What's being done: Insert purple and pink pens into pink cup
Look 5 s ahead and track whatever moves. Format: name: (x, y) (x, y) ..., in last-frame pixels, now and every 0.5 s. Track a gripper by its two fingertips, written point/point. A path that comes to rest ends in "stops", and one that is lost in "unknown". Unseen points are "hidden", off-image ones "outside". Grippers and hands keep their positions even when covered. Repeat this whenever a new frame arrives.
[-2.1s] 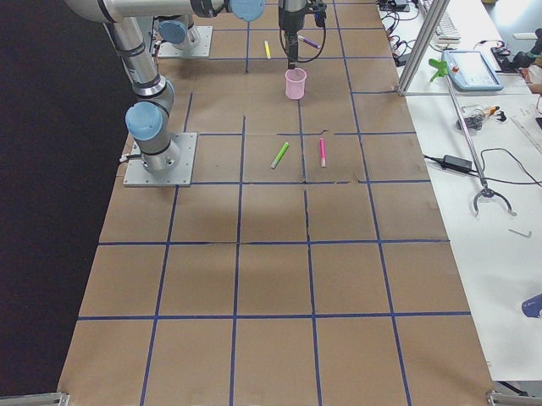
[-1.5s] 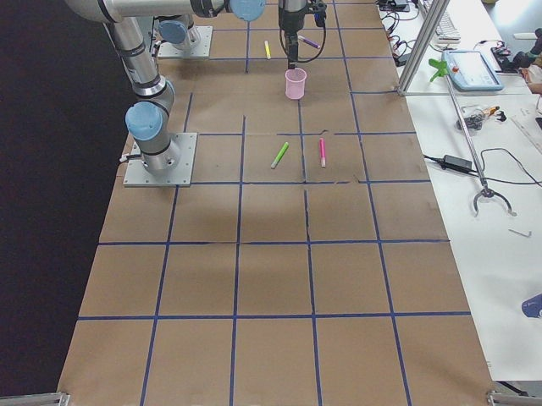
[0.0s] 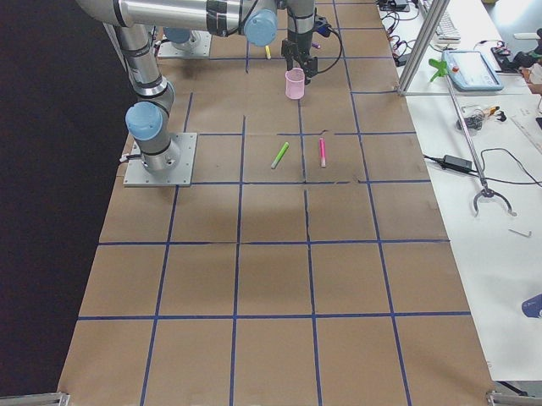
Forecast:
robot's left gripper: outside outside outside outside (293, 3)/outside (298, 10)/(311, 5) (304, 24)/(317, 19) (305, 36)/(318, 31) (303, 41)/(316, 37) (301, 43)/(314, 39) (302, 43)/(312, 40)
robot's right gripper: (290, 70)/(305, 83) (297, 105)/(320, 112) (303, 131)/(326, 134) (308, 140)/(329, 141) (313, 140)/(334, 139) (314, 143)/(335, 142) (314, 144)/(332, 143) (315, 143)/(330, 143) (317, 142)/(327, 142) stops

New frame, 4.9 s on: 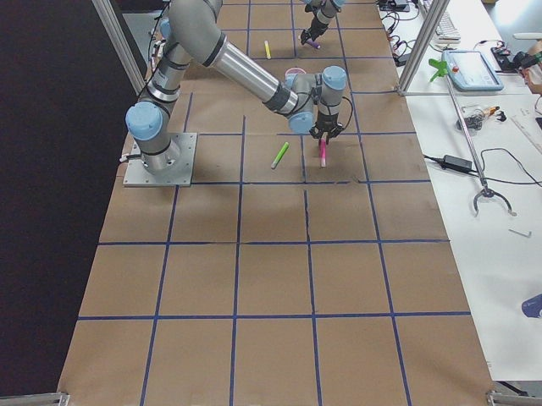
pink pen: (323, 152) (324, 152) (332, 140) (330, 109) (324, 73) (313, 69) (302, 65) (297, 67) (297, 73) (297, 76) (297, 79)
robot's left gripper: (302, 43)/(313, 39) (305, 43)/(309, 41) (306, 42)/(308, 41) (306, 42)/(308, 41) (306, 42)/(308, 41) (305, 42)/(308, 41) (306, 41)/(308, 40) (306, 37)/(308, 37) (302, 19)/(305, 19) (300, 2)/(303, 3) outside
robot's right gripper: (319, 143)/(327, 143) (320, 143)/(324, 143) (328, 137)/(332, 136) (332, 100)/(336, 99) (321, 55)/(325, 55) (306, 30)/(310, 29) (298, 37)/(302, 37) (295, 46)/(299, 45) (296, 50)/(300, 50) (296, 54)/(300, 54) (291, 55)/(304, 56)

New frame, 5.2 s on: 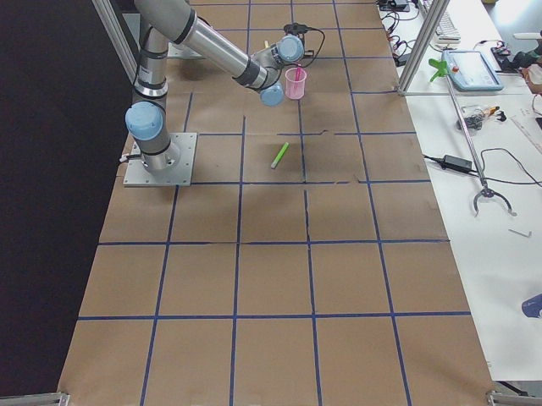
purple pen: hidden hidden hidden hidden hidden hidden hidden (292, 68) (291, 72) (290, 78) (293, 82)
robot's left gripper: outside outside outside outside (313, 14)/(316, 13) (317, 40)/(320, 39) (306, 56)/(309, 55) (297, 69)/(301, 68) (290, 75)/(293, 74) (290, 75)/(294, 73) (288, 65)/(306, 58)
robot's right gripper: (292, 55)/(306, 56) (296, 53)/(317, 57) (293, 62)/(313, 73) (294, 63)/(297, 82) (298, 53)/(295, 71) stops

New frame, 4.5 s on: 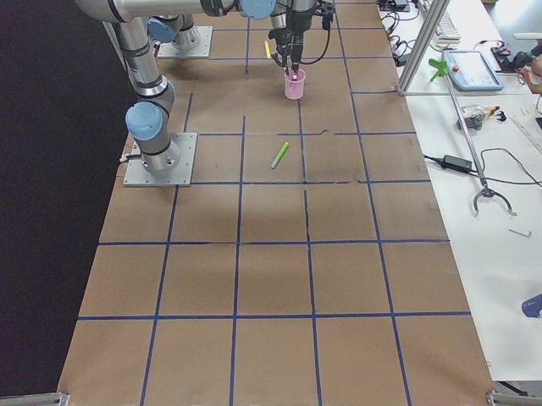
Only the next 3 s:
robot's left gripper: (290, 75)/(294, 73) (288, 65)/(306, 58) (288, 42)/(307, 37) (283, 6)/(299, 8) outside outside outside

